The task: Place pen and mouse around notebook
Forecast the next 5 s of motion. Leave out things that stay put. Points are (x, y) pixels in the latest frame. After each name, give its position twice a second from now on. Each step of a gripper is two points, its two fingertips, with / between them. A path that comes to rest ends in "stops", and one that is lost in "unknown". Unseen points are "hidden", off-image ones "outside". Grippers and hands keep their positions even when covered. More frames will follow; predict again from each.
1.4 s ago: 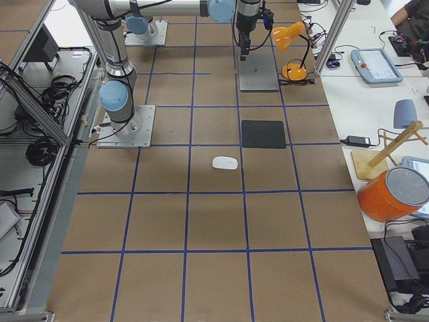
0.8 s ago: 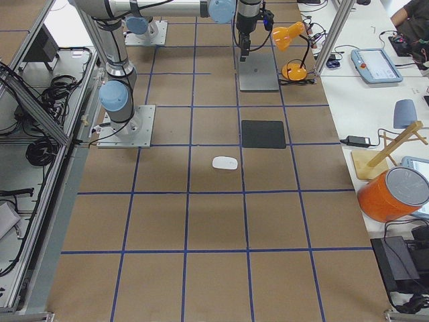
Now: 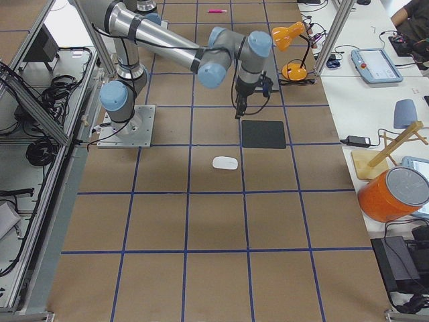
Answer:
white computer mouse: (225, 163) (225, 163) (225, 163) (231, 158) (243, 148) (255, 139) (257, 137) (259, 134) stops
pink pen: (217, 11) (217, 11) (217, 11) (217, 11) (217, 10) (217, 9) (221, 14) (224, 19) (227, 24) (227, 36) (224, 47)
left gripper: outside outside (217, 16)/(217, 9) (217, 15)/(217, 9) (217, 13)/(217, 8) (218, 12)/(218, 8) (223, 16)/(221, 13) (227, 21)/(225, 18) (231, 26)/(228, 23) (231, 37)/(226, 34) (228, 47)/(223, 45)
right gripper: (237, 119)/(239, 113) (232, 139)/(233, 132) (226, 160)/(227, 151) (231, 165)/(232, 154) (244, 155)/(245, 145) (256, 146)/(257, 135) (260, 141)/(261, 131) (264, 136)/(265, 127) (267, 129)/(268, 120) (250, 77)/(251, 71) (243, 60)/(244, 54)

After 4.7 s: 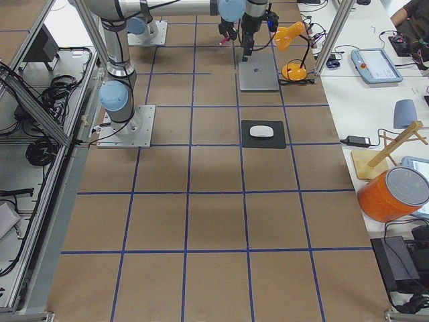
pink pen: (227, 40) (223, 50) (220, 61) (218, 70) stops
left gripper: (231, 40)/(226, 38) (227, 51)/(222, 49) (223, 61)/(219, 60) (221, 69)/(216, 68) (224, 71)/(215, 70) (230, 67)/(218, 65) (237, 54)/(225, 52) outside outside outside outside

